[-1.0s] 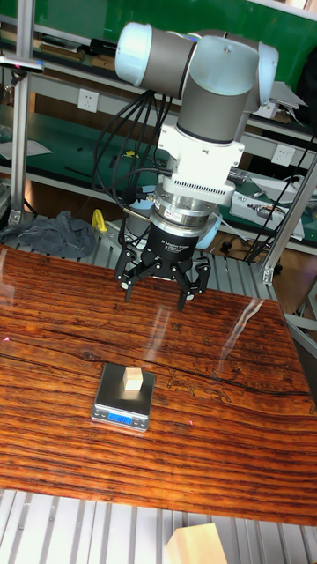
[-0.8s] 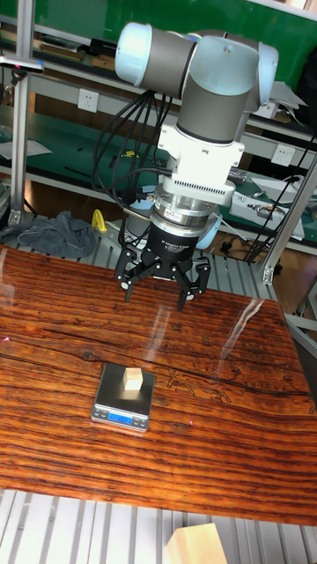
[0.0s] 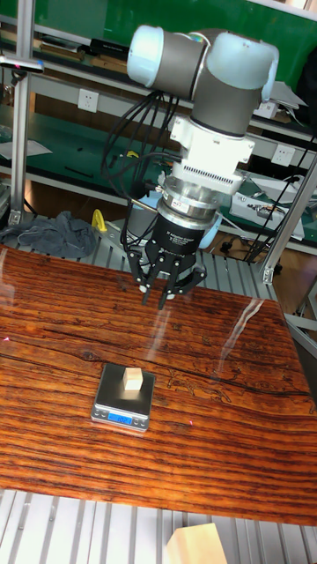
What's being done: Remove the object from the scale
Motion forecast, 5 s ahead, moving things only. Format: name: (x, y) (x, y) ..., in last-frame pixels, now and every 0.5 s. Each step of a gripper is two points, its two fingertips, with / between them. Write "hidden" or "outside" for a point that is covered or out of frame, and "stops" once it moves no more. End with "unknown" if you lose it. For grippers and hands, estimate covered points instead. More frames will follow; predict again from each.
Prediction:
small wooden cube: (133, 379) (133, 379) (133, 379) (133, 379) (133, 379) (133, 379) (133, 379) (133, 379) (135, 378) (137, 378) (142, 378)
black two-finger gripper: (144, 305)/(160, 309) (149, 319)/(156, 321) (146, 337)/(149, 338) (139, 351)/(142, 352) (132, 361)/(146, 362) (124, 370)/(150, 371) (123, 378)/(150, 379) (122, 379)/(147, 379) (125, 380)/(149, 379) (128, 380)/(149, 380) (132, 381)/(151, 380)

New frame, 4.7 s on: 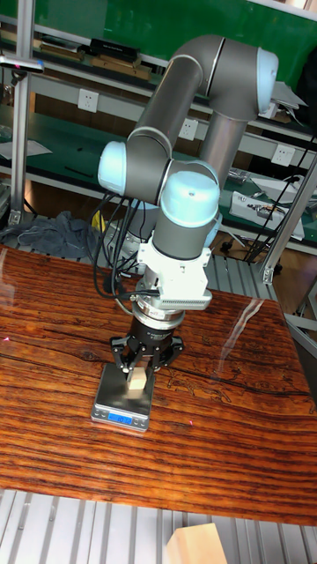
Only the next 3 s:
small wooden cube: (137, 378) (144, 378) (152, 379) (166, 385) (180, 395) (177, 401) (175, 405)
black two-finger gripper: (128, 381)/(147, 380) (135, 381)/(154, 381) (142, 381)/(162, 381) (156, 387)/(176, 388) (171, 397)/(190, 398) (176, 398)/(186, 399) (179, 399)/(183, 400)

